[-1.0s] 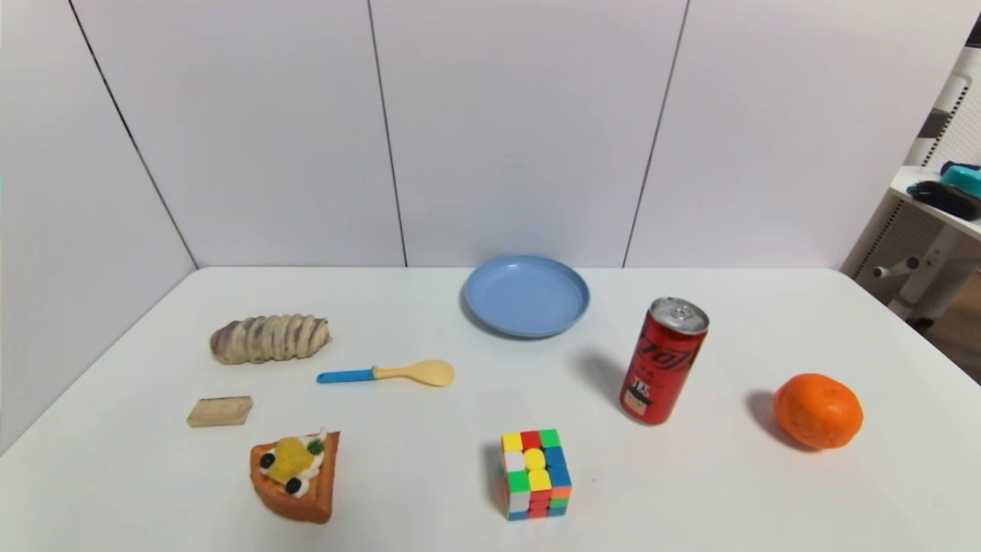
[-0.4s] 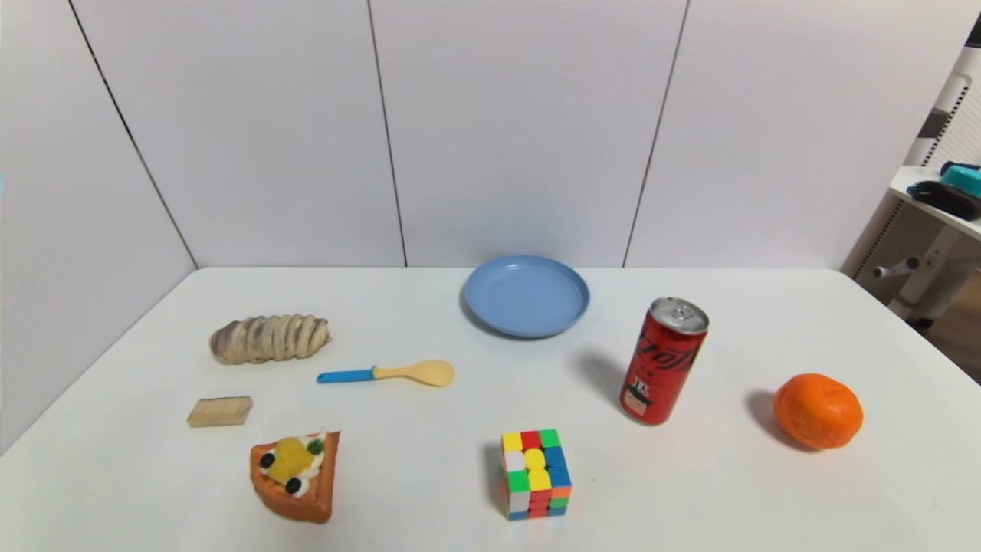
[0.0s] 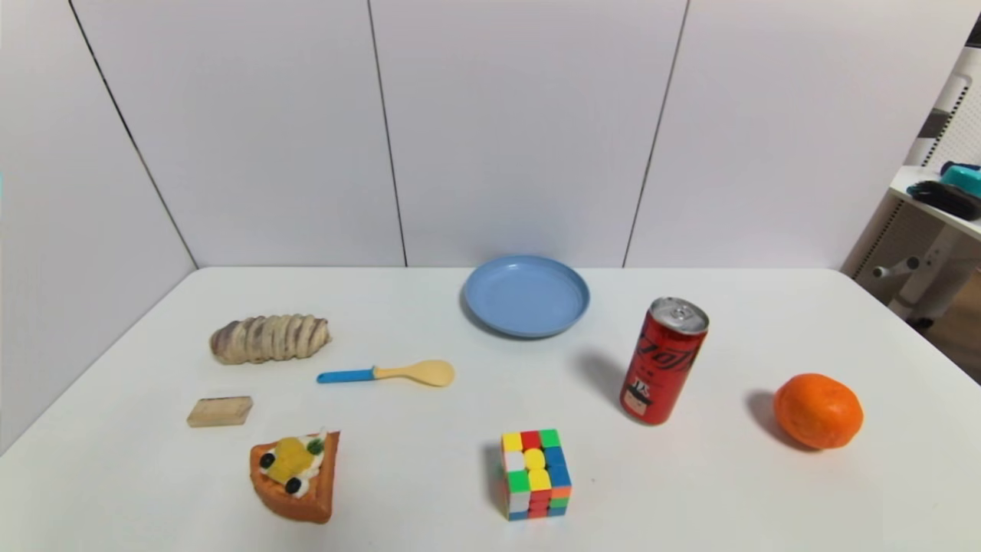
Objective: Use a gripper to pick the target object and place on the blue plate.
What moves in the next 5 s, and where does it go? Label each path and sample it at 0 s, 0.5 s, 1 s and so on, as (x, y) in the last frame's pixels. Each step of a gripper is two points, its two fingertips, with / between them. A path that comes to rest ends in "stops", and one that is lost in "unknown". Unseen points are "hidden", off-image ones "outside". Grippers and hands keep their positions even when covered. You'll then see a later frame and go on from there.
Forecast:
red cola can: (662, 362) (662, 362) (662, 362) (662, 362) (662, 362) (662, 362) (662, 362) (662, 362) (663, 362) (659, 355) (648, 325)
black gripper: outside (892, 546)/(954, 522) (800, 451)/(871, 393) (746, 424)/(815, 371) (693, 396)/(759, 349) (640, 370)/(705, 327) (613, 351)/(679, 313) (607, 341)/(675, 306) (621, 335)/(665, 312) (622, 330)/(663, 307) (618, 302)/(656, 281)

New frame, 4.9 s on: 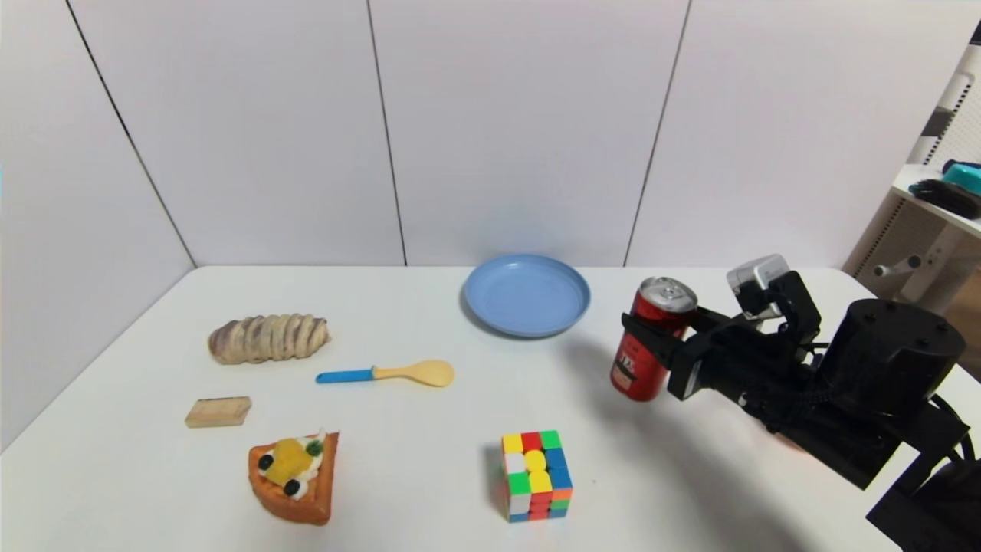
red cola can: (653, 339) (635, 286) (594, 261) (546, 242) (521, 258) stops
black gripper: (622, 316)/(661, 294) (607, 262)/(644, 245) (567, 237)/(601, 222) (521, 220)/(552, 207) (498, 238)/(527, 225) (495, 242)/(524, 228) (494, 242)/(527, 225) (499, 234)/(549, 214) (581, 253)/(642, 228) (818, 348)/(908, 308) (895, 449)/(953, 400)

